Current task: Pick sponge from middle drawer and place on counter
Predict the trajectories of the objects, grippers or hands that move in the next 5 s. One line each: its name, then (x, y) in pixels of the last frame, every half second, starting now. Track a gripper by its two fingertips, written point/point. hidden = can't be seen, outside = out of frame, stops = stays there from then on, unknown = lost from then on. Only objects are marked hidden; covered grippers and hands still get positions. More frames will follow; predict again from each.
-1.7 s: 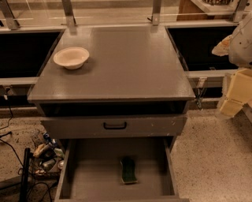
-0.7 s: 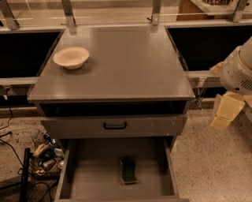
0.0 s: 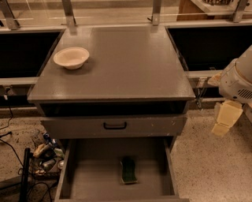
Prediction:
robot gripper: (216, 135)/(209, 82) (212, 147)/(203, 95) (209, 155)/(200, 103) (206, 161)/(197, 110) (200, 164)/(192, 115) (194, 167)/(186, 120) (188, 170)/(181, 125) (183, 173)/(176, 130) (177, 175)/(173, 133) (172, 176)/(174, 135) (171, 176)/(174, 135)

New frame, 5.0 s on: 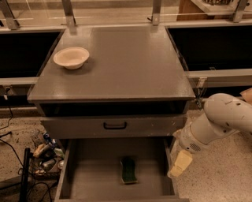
robot gripper: (171, 176)/(174, 135) (165, 177)/(168, 136) (159, 179)/(163, 139) (154, 180)/(158, 142) (151, 180)/(155, 143) (147, 180)/(152, 145) (144, 181)/(151, 148) (140, 181)/(150, 150) (137, 181)/(147, 151) (135, 181)/(147, 152) (134, 181)/(146, 152)

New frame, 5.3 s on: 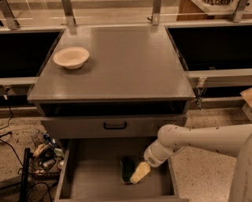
robot gripper: (133, 182)/(146, 153) (130, 182)/(143, 153) (127, 183)/(141, 153) (124, 184)/(137, 155) (123, 186)/(135, 156) (122, 187)/(134, 157) (120, 190)/(132, 159) (119, 189)/(130, 159) (116, 188)/(128, 158) (116, 187)/(128, 158) (116, 185)/(128, 157)

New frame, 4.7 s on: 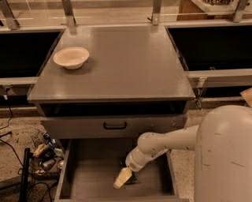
green and yellow sponge: (129, 170) (129, 170) (129, 170) (129, 170) (129, 170) (129, 170) (129, 175) (129, 182) (129, 184) stops
robot gripper: (117, 187)/(129, 158) (115, 184)/(127, 156) (113, 182)/(126, 154) (116, 186)/(128, 158) (114, 185)/(127, 158) (114, 186)/(126, 158) (115, 183)/(125, 162) (117, 178)/(123, 169) (119, 176)/(121, 172) (120, 175)/(122, 172) (122, 174)/(124, 171)

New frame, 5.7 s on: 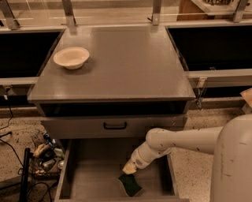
robot gripper: (126, 172)/(127, 170) (124, 177)/(129, 166) (121, 181)/(131, 162) (120, 184)/(132, 159) (118, 183)/(131, 158) (117, 183)/(129, 156) (117, 183)/(129, 156) (119, 187)/(131, 159) (121, 189)/(133, 162) (122, 190)/(134, 163) (121, 191)/(133, 164)

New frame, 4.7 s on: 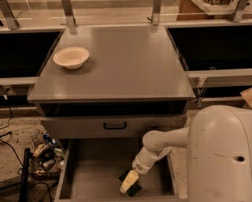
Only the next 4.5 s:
robot gripper: (123, 191)/(135, 164) (121, 191)/(133, 164) (122, 191)/(133, 165) (122, 190)/(132, 166) (123, 189)/(131, 168) (126, 186)/(130, 178) (126, 186)/(130, 179) (127, 186)/(131, 180) (128, 185)/(132, 180) (133, 180)/(136, 176)

